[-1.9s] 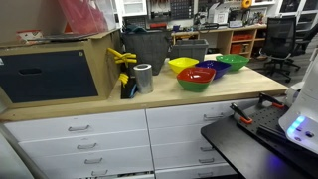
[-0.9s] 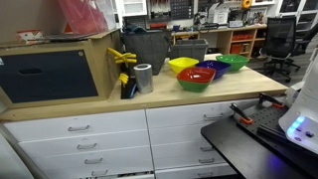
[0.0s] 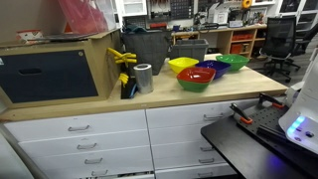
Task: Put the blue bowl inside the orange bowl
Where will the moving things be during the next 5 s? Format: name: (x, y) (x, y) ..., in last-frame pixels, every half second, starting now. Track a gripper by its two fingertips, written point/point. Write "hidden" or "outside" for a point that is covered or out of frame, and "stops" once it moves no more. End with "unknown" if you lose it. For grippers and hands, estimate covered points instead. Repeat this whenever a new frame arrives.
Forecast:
gripper: (208, 3)/(190, 6) (208, 3)/(190, 6) (215, 5)/(198, 9) (221, 10)/(205, 12) (219, 22)/(204, 24) (214, 34)/(200, 37) (220, 36)/(206, 40) (230, 38)/(215, 41) (230, 37)/(215, 40) (233, 40)/(218, 43) (244, 46)/(228, 49)

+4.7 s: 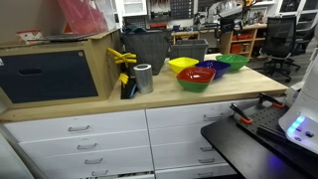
blue bowl: (213, 69) (213, 69) (213, 69) (213, 69) (214, 69) (212, 68) (211, 65) (209, 56) (202, 53) (200, 54) (206, 60)
gripper: (237, 41)/(221, 44) (246, 50)/(230, 53) (248, 62)/(231, 63) (241, 70)/(227, 70) (232, 72)/(228, 72) (229, 68)/(228, 68) (227, 62)/(226, 61) (227, 52)/(226, 52) (219, 48)/(217, 48) (218, 51)/(216, 50) (227, 57)/(226, 56)

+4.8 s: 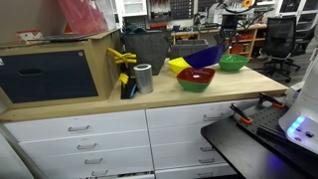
blue bowl: (204, 57) (207, 66) (199, 69) (191, 69) (192, 69) (194, 70) stops
gripper: (224, 54)/(222, 53) (228, 61)/(227, 61) (220, 67)/(219, 67) (208, 64)/(206, 64) (211, 65)/(209, 64) (217, 59)/(206, 56) (226, 52)/(210, 50) (230, 49)/(214, 48) (231, 56)/(215, 56) (224, 63)/(209, 63) (215, 66)/(209, 66)

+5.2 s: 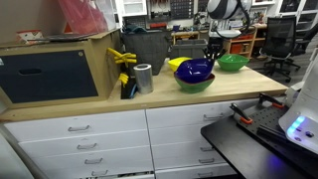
blue bowl: (194, 71) (192, 67) (194, 64) (195, 64) (193, 64) (191, 64) (192, 66) (192, 70) (192, 73) stops
gripper: (213, 65)/(210, 65) (211, 62)/(210, 62) (213, 59)/(212, 59) (214, 61)/(214, 61) (210, 63)/(209, 62) (208, 62)/(207, 62) (208, 65)/(207, 65) (209, 70)/(204, 68) (214, 63)/(201, 58) (218, 61)/(208, 58) (209, 60)/(208, 60)

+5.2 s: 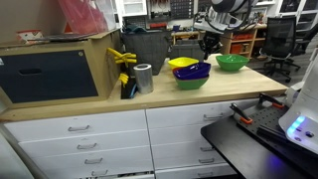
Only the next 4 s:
blue bowl: (192, 73) (192, 73) (194, 73) (198, 75) (201, 76) stops
red-orange bowl: (191, 77) (192, 77) (193, 77) (198, 77) (201, 77) stops
green bowl: (191, 80) (192, 80) (193, 80) (198, 80) (201, 81) stops
gripper: (205, 59)/(205, 59) (207, 67)/(207, 67) (210, 70)/(210, 70) (216, 72)/(216, 72) (218, 75)/(218, 75) (215, 65)/(209, 64) (228, 46)/(212, 47) (247, 19)/(229, 25) (245, 8)/(228, 14)

